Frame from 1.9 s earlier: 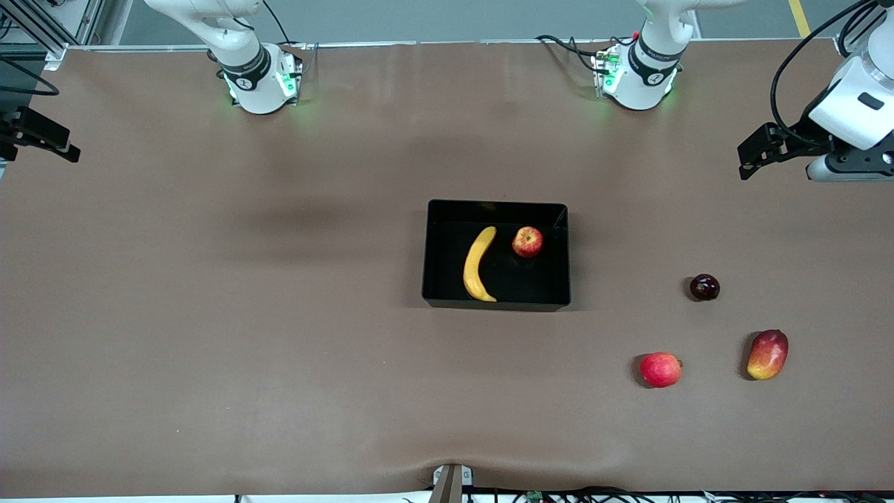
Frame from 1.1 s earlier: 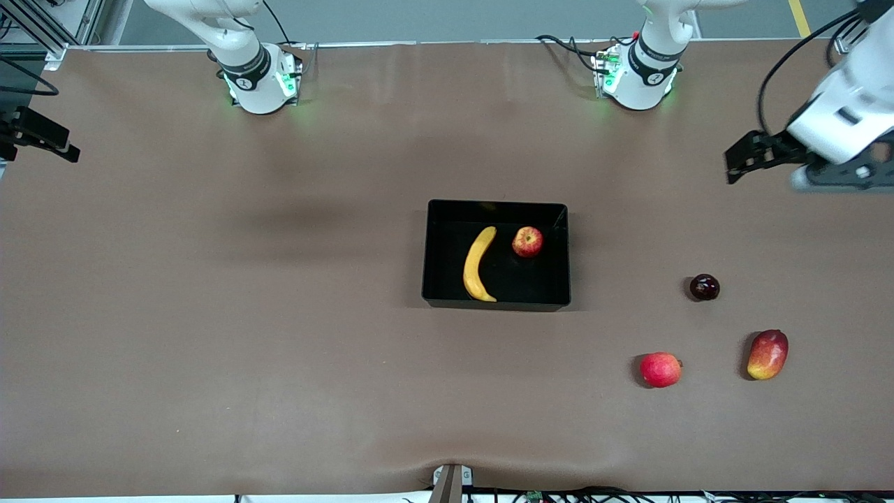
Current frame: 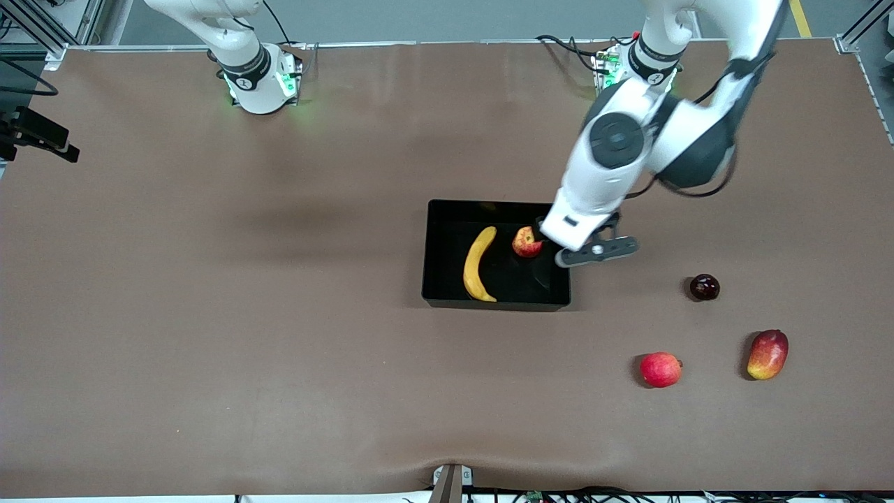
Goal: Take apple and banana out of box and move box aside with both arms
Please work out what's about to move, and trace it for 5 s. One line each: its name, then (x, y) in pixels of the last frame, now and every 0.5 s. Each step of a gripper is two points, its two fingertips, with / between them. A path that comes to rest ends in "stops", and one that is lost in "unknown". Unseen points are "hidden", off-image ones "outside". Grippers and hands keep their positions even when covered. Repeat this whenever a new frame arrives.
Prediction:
red-yellow apple: (528, 242) hidden hidden hidden hidden hidden (694, 295) (702, 312) (711, 334) (715, 340) (716, 342)
robot's left gripper: (545, 242)/(588, 233) (508, 250)/(545, 237) (513, 252)/(547, 237) (513, 253)/(544, 237) (513, 257)/(539, 244) (556, 270)/(588, 256) (669, 298)/(704, 290) (698, 329)/(732, 327) (706, 342)/(738, 342) (703, 349)/(742, 349) (698, 333)/(745, 336)

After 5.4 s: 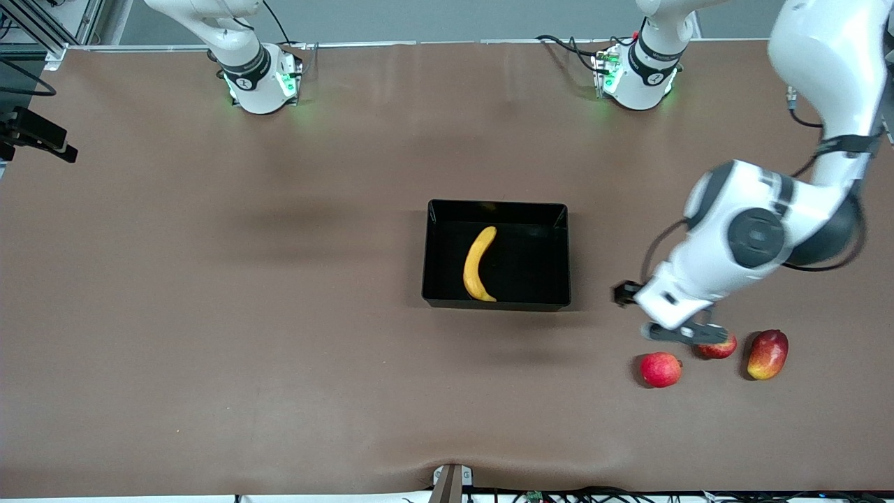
yellow banana: (478, 264) (478, 264) (478, 264) (478, 264) (479, 265) (494, 271) (549, 294) (602, 316) (630, 326) (636, 327) (637, 330)
robot's left gripper: (624, 303)/(670, 306) (511, 272)/(553, 272) (461, 260)/(500, 264) (450, 262)/(484, 266) (461, 268)/(475, 269) (470, 269)/(486, 270) (532, 288)/(548, 291) (600, 306)/(616, 313) (617, 309)/(629, 318) (627, 309)/(639, 319) (630, 316)/(642, 325)

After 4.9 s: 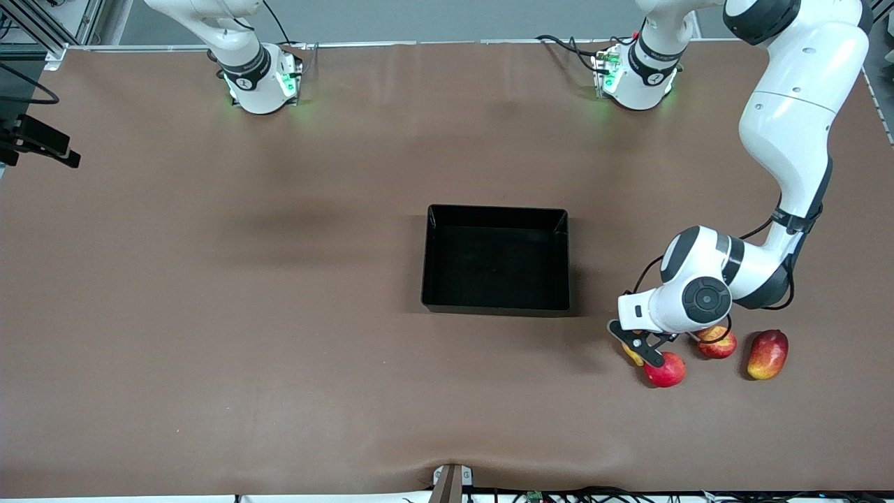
robot's left gripper: (630, 314)/(642, 324) (625, 323)/(636, 332) (619, 329)/(633, 340) (614, 326)/(648, 350) (632, 313)/(678, 329) (660, 299)/(713, 300) (722, 276)/(782, 270) (732, 243)/(795, 237) (757, 202)/(820, 198) (753, 188)/(814, 184) (748, 188)/(808, 184)

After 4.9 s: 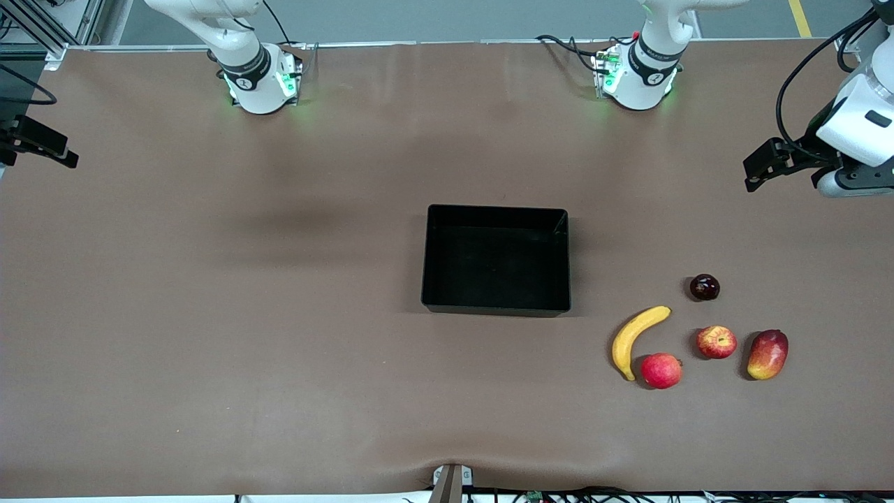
black box: (496, 260) (496, 260) (496, 260) (496, 260) (496, 260) (496, 260) (496, 260) (496, 260) (496, 260) (496, 260) (442, 261)
robot's right gripper: (16, 160)/(74, 162) (16, 160)/(74, 162) (16, 160)/(74, 162) (16, 160)/(74, 162) (17, 160)/(74, 162) (22, 165)/(78, 167) (119, 209)/(162, 206) (284, 236)/(327, 237) (383, 258)/(422, 261) (420, 258)/(445, 260) (417, 264)/(419, 264)

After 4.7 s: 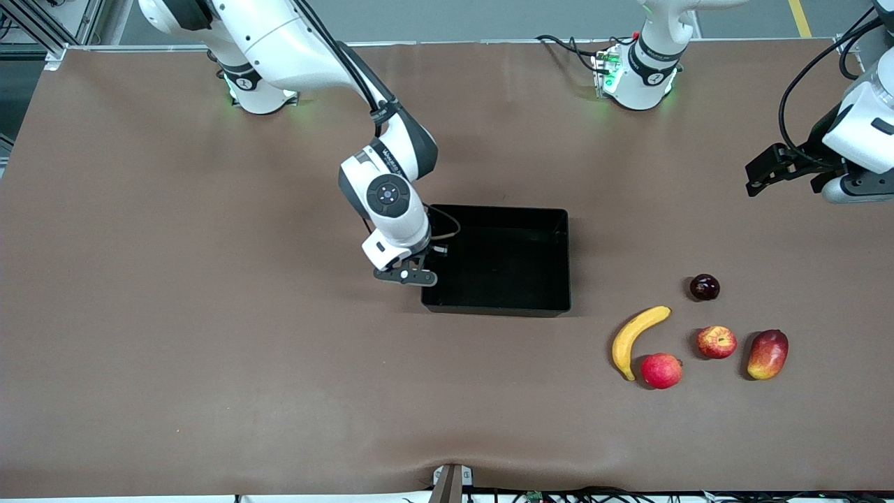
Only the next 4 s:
black box: (496, 260) (404, 262) (311, 264) (219, 267) (208, 270) (200, 274) stops
robot's left gripper: (751, 192)/(810, 189) (751, 192)/(810, 189) (750, 192)/(809, 189) (746, 197)/(804, 193) (744, 201)/(802, 198) (752, 204)/(810, 200) (750, 202)/(807, 197) (744, 187)/(804, 188) (743, 175)/(803, 177)
robot's right gripper: (417, 261)/(431, 262) (392, 262)/(395, 262) (268, 265)/(270, 265) (146, 270)/(148, 270) (128, 280)/(130, 280) (106, 291)/(129, 290) (39, 310)/(88, 297) (66, 213)/(119, 213) (58, 165)/(114, 167)

